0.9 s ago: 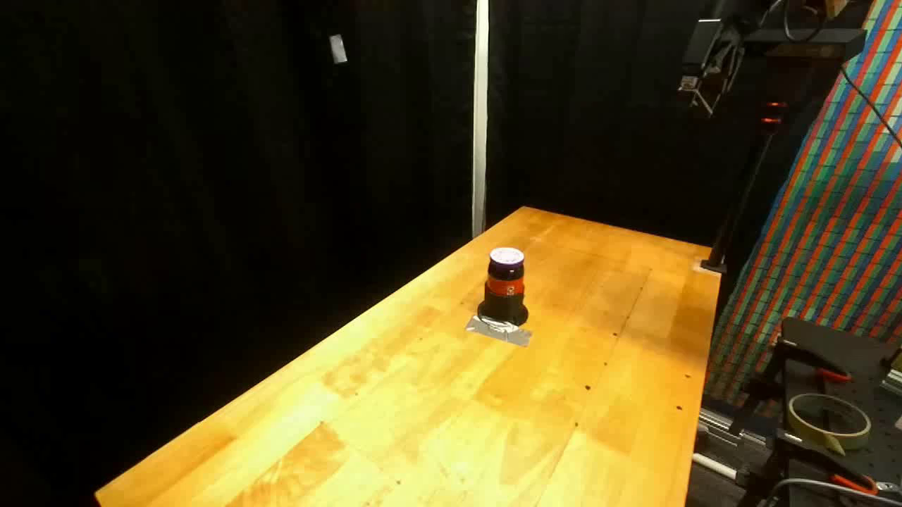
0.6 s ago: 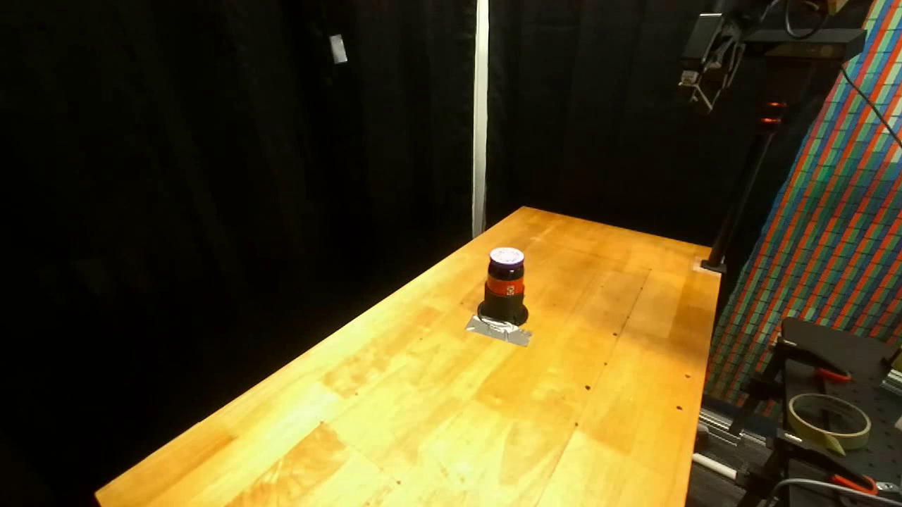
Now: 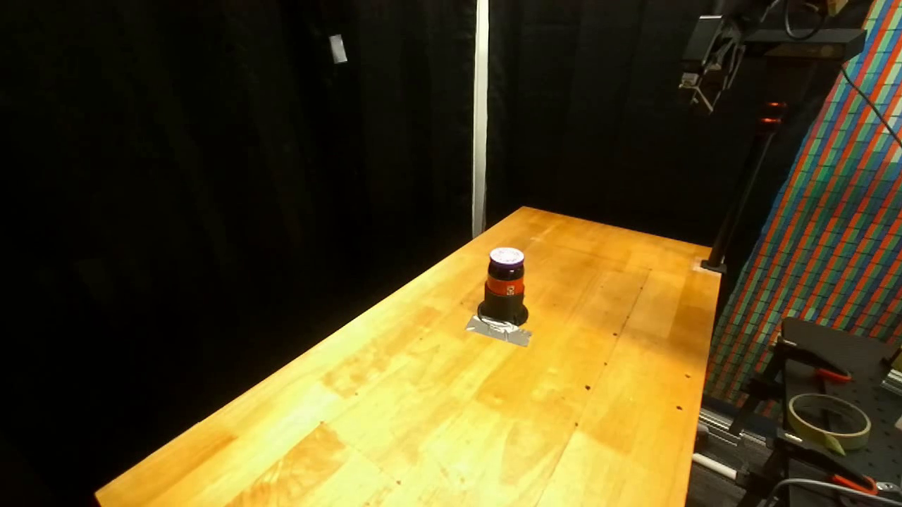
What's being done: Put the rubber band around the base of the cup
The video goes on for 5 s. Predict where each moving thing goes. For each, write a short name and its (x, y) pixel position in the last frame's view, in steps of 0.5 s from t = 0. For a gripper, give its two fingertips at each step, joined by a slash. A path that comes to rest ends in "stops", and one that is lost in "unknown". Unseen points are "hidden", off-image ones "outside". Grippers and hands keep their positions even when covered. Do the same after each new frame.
black rubber band: (702, 99) (652, 103) (564, 132) (513, 174) (499, 207) (492, 235) (494, 249) (498, 256) (504, 253) (514, 261) (518, 266)
gripper: (700, 114)/(682, 105) (661, 111)/(642, 116) (578, 132)/(560, 146) (524, 174)/(504, 188) (509, 201)/(488, 217) (504, 233)/(484, 250) (504, 247)/(485, 264) (510, 255)/(489, 272) (515, 254)/(495, 270) (529, 257)/(509, 273) (533, 271)/(513, 288)

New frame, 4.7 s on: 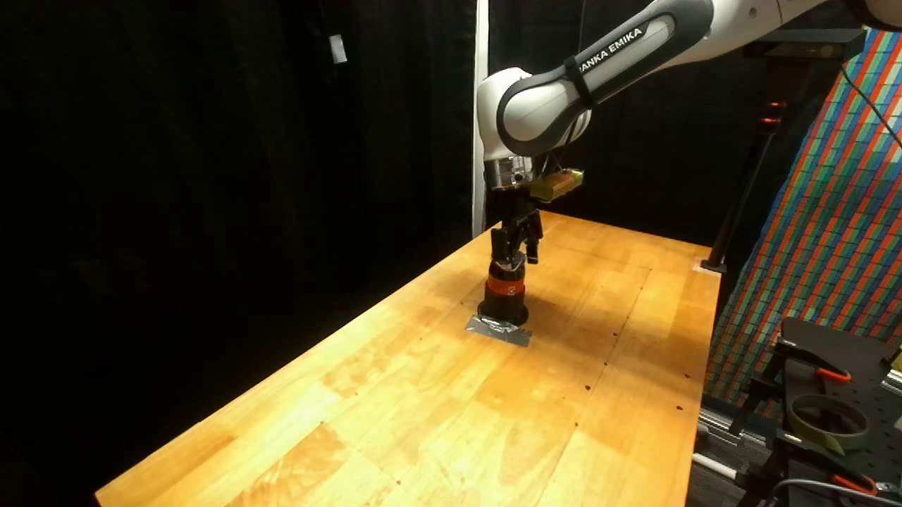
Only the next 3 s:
gripper: (533, 262)/(513, 279) (531, 272)/(511, 290) (534, 272)/(513, 289) (539, 268)/(523, 280) (531, 279)/(528, 282) (526, 267)/(524, 268) (529, 264)/(527, 265)

